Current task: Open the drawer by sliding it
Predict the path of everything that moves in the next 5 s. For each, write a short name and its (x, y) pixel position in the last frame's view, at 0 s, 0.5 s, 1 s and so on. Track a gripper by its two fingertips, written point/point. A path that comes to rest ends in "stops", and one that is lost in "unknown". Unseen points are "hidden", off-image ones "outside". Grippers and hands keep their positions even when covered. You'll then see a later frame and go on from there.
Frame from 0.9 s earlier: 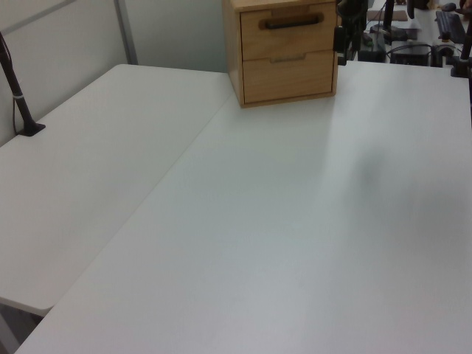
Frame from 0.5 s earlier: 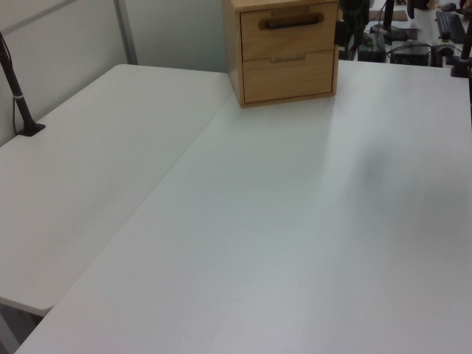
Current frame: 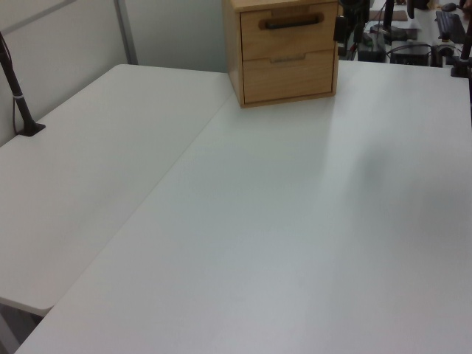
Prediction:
wooden drawer with black handle: (288, 30) (288, 30) (288, 30) (288, 30) (288, 30) (288, 30) (288, 30) (288, 30) (288, 31) (291, 35) (296, 45)
gripper: (357, 43)/(342, 56) (348, 51)/(338, 65) (328, 27)/(327, 44) outside/(309, 20) (302, 4)/(299, 28) (297, 10)/(295, 33) (293, 15)/(293, 37) (290, 24)/(290, 35) (290, 25)/(290, 31) (294, 30)/(294, 35) (304, 44)/(304, 49)

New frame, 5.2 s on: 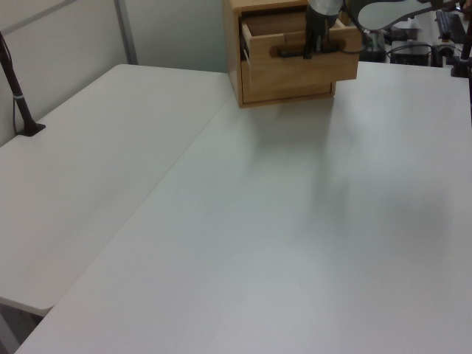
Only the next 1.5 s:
gripper: (306, 53)/(306, 57) (306, 59)/(306, 63) (314, 44)/(311, 63) (346, 48)/(333, 61)

